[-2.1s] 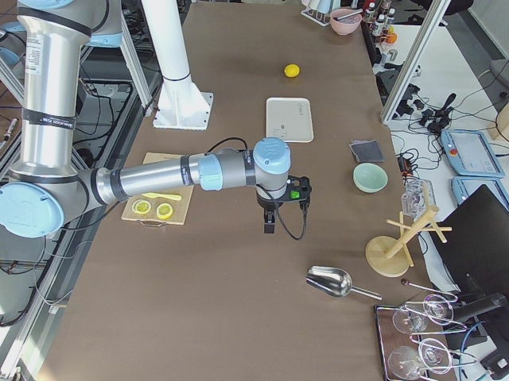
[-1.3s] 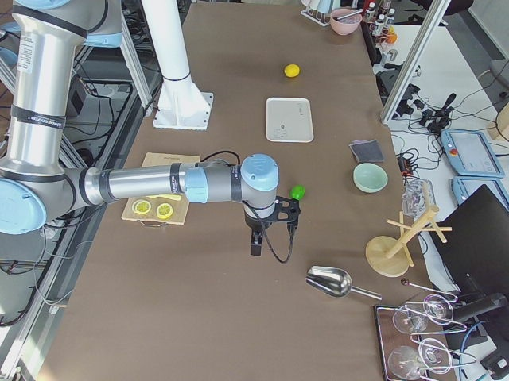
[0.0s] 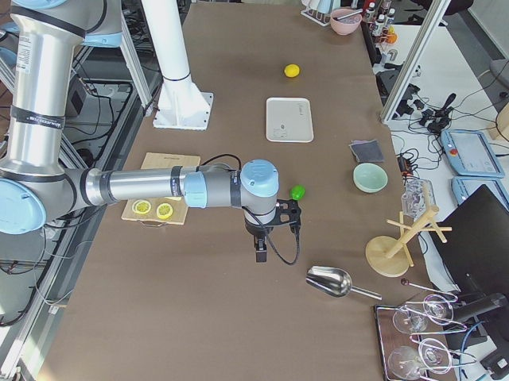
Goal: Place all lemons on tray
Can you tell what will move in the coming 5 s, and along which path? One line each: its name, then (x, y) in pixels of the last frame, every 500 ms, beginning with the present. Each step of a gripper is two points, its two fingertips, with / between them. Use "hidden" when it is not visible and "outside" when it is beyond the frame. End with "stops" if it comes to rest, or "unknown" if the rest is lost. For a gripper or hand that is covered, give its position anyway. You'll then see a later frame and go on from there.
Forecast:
green lime: (297, 193) (297, 193) (297, 193) (297, 193) (297, 193) (297, 193) (297, 193) (299, 188) (300, 179) (302, 170) (300, 156)
robot's left gripper: outside outside (287, 2)/(286, 6) (293, 22)/(293, 27) (294, 41)/(296, 48) (291, 48)/(295, 55) (289, 51)/(293, 59) (288, 53)/(292, 60) (285, 58)/(288, 66) (284, 64)/(287, 71) (287, 69)/(290, 77)
robot's right gripper: (259, 231)/(261, 258) (260, 230)/(262, 256) (269, 213)/(274, 239) (282, 184)/(295, 204) (291, 169)/(304, 184) (295, 178)/(308, 189) (294, 183)/(306, 193) (291, 187)/(302, 197) (291, 189)/(300, 197) (296, 172)/(304, 180) (299, 150)/(306, 159)

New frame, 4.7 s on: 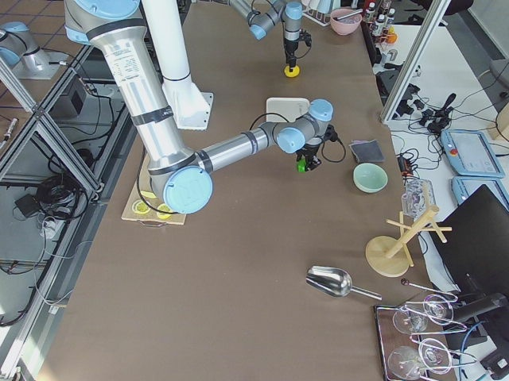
green lime: (303, 165) (297, 147) (292, 129) (285, 128) stops
yellow lemon: (292, 71) (292, 71) (292, 71) (299, 76) hidden hidden (292, 102) stops
robot's left gripper: (285, 66)/(288, 74) (288, 70)/(291, 77) (290, 70)/(293, 76) (293, 75)/(296, 81) (292, 87)/(295, 93) (291, 94)/(294, 100) (294, 83)/(297, 90) (301, 48)/(301, 55) (302, 19)/(299, 27) (292, 13)/(290, 20) (292, 6)/(290, 13)
robot's right gripper: (298, 161)/(306, 169) (298, 140)/(304, 149) (288, 125)/(293, 133) (282, 123)/(286, 131) (284, 116)/(290, 128) (294, 125)/(302, 141) (300, 152)/(310, 169) (303, 187)/(313, 207) (300, 218)/(307, 242) (285, 244)/(287, 271) (283, 247)/(285, 274)

